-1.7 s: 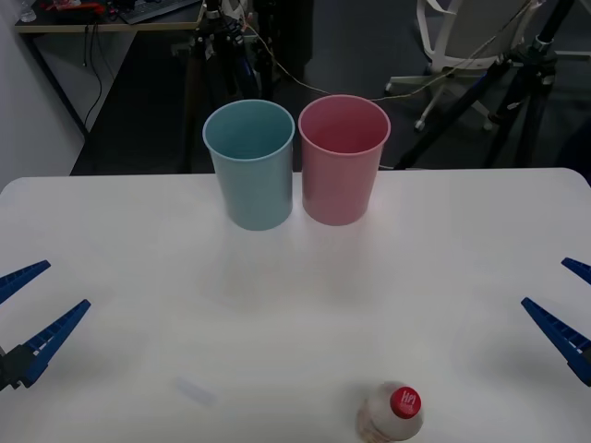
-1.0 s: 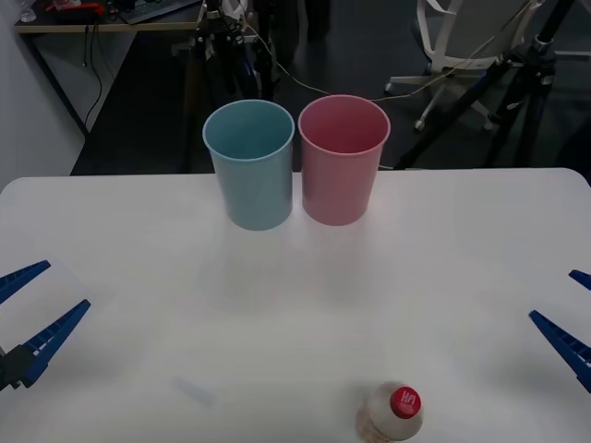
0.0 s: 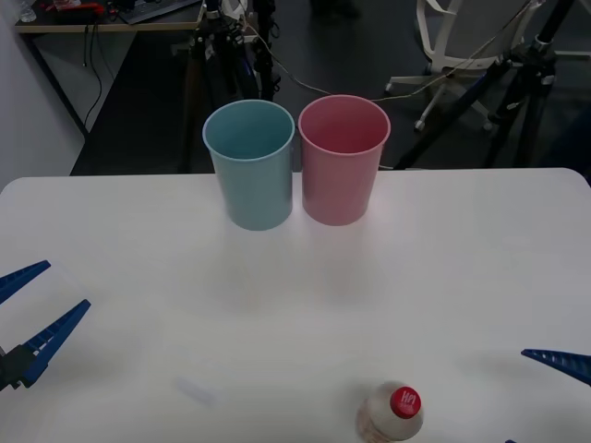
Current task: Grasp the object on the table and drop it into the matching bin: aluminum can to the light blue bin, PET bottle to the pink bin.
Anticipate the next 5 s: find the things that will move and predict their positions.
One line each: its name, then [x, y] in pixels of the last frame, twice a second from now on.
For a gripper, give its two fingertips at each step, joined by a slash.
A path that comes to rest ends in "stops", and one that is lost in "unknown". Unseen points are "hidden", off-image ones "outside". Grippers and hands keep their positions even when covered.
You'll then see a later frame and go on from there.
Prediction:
PET bottle with red cap: [389, 415] [389, 415] [389, 415] [389, 415] [389, 415] [389, 416] [389, 418] [389, 419] [402, 410] [421, 396] [447, 371]
right gripper: [507, 441]/[523, 352] [477, 441]/[484, 370] [447, 441]/[446, 388] [417, 441]/[415, 378] [392, 441]/[390, 374] [374, 441]/[373, 377] [371, 441]/[370, 381] [368, 441]/[367, 385] [380, 430]/[382, 380] [400, 411]/[406, 371] [424, 380]/[439, 349]

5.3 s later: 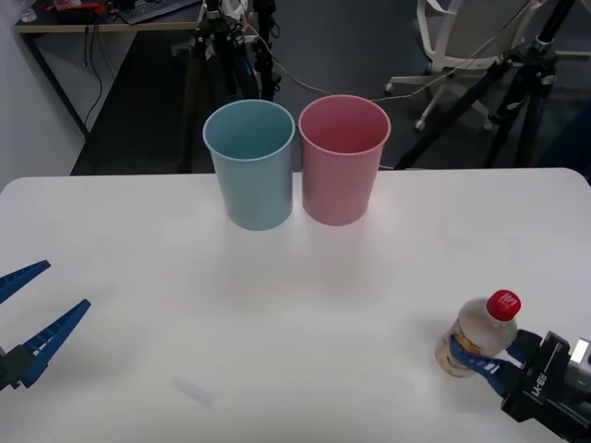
PET bottle with red cap: [477, 335] [513, 298] [519, 261] [524, 198] [529, 136] [526, 83] [488, 50] [435, 26] [406, 22] [378, 32] [360, 61]
right gripper: [452, 338]/[476, 314] [487, 297]/[514, 279] [490, 263]/[519, 245] [491, 204]/[523, 185] [501, 134]/[535, 118] [499, 74]/[536, 61] [461, 41]/[498, 30] [409, 18]/[445, 10] [383, 11]/[416, 5] [354, 22]/[387, 16] [333, 32]/[371, 23]

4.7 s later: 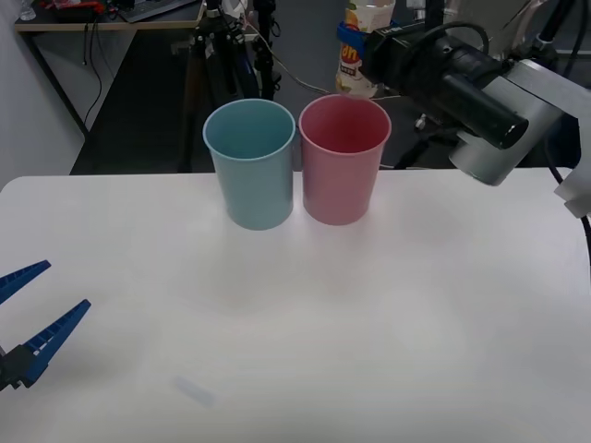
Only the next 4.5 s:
PET bottle with red cap: [364, 39] [357, 80] [350, 122] [344, 161] [342, 179] stops
right gripper: [339, 30]/[371, 22] [328, 33]/[371, 23] [317, 37]/[370, 24] [310, 38]/[369, 23] [312, 33]/[371, 18] [335, 30]/[398, 15] [382, 48]/[446, 29] [426, 80]/[491, 56] [453, 126]/[512, 102] [477, 179]/[529, 154]

